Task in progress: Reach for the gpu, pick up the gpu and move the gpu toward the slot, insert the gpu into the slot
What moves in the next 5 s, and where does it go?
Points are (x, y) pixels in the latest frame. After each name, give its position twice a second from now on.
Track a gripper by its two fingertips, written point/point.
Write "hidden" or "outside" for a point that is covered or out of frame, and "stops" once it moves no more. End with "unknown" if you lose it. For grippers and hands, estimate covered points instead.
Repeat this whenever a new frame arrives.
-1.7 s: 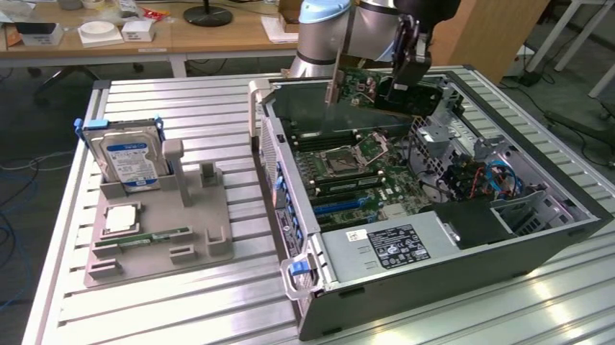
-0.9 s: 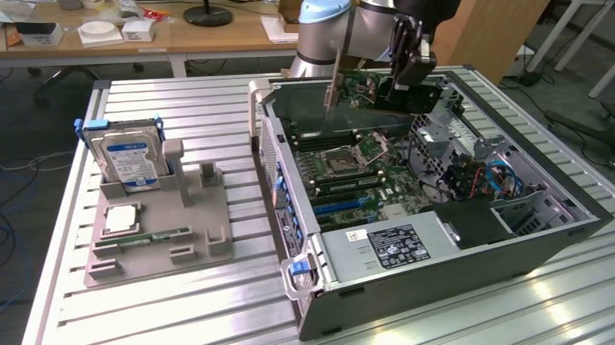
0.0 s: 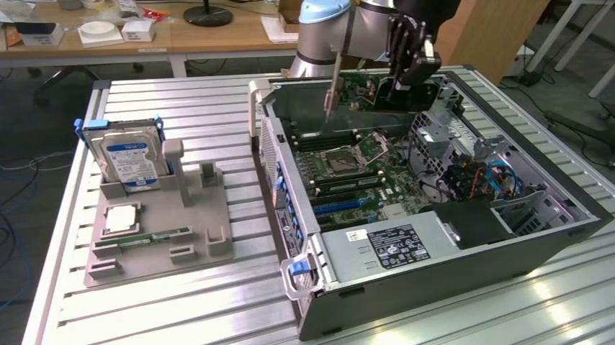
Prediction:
green graphics card: (383, 93) (383, 93) (382, 94) (382, 95) (382, 97) (382, 98) (381, 100) (380, 104) (380, 107) (379, 110) (378, 113)
gripper: (390, 94)/(393, 101) (389, 94)/(393, 101) (389, 95)/(393, 102) (388, 97)/(392, 104) (388, 98)/(393, 105) (388, 99)/(392, 106) (389, 100)/(394, 107) (388, 102)/(392, 109) (386, 107)/(390, 114) (384, 111)/(388, 119) (385, 115)/(389, 122)

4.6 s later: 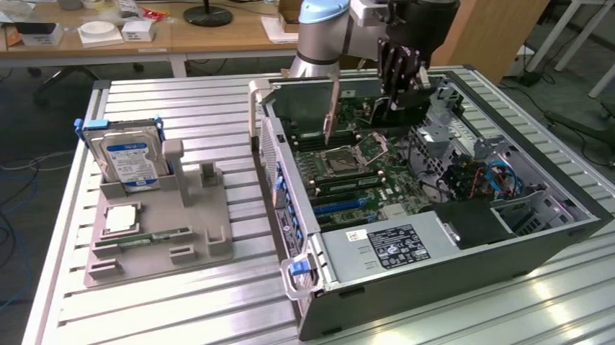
green graphics card: (379, 111) (378, 113) (378, 115) (378, 117) (378, 119) (378, 121) (379, 126) (377, 128) (376, 130) (373, 132) (371, 134)
gripper: (384, 112)/(388, 119) (385, 115)/(389, 122) (385, 116)/(389, 123) (383, 117)/(387, 124) (381, 118)/(385, 126) (383, 121)/(387, 129) (385, 125)/(389, 133) (384, 127)/(388, 135) (381, 130)/(385, 137) (379, 132)/(382, 139) (376, 133)/(380, 141)

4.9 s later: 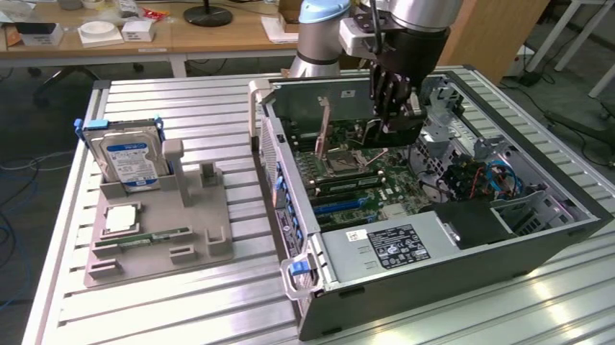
green graphics card: (371, 133) (369, 135) (368, 137) (367, 139) (366, 141) (365, 144) (365, 146) (365, 148) stops
gripper: (377, 133)/(381, 141) (375, 135)/(378, 142) (374, 137)/(378, 144) (372, 139)/(376, 146) (371, 141)/(375, 148) (371, 143)/(375, 151) (370, 145)/(374, 153) (370, 147)/(374, 155) stops

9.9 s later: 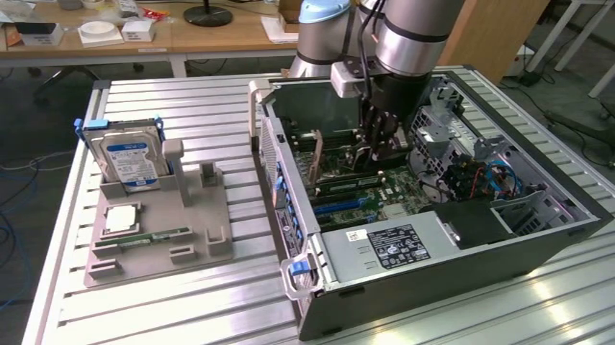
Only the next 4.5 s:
green graphics card: (360, 161) (359, 163) (357, 166) (356, 168) (355, 170) (354, 172) (353, 175) (352, 177) (351, 180) (350, 183)
gripper: (366, 158)/(370, 166) (363, 160)/(367, 168) (363, 162)/(367, 170) (363, 164)/(367, 172) (360, 166)/(364, 174) (360, 169)/(364, 176) (359, 172)/(363, 180) (357, 174)/(361, 182) (357, 177)/(361, 185) (355, 179)/(359, 187)

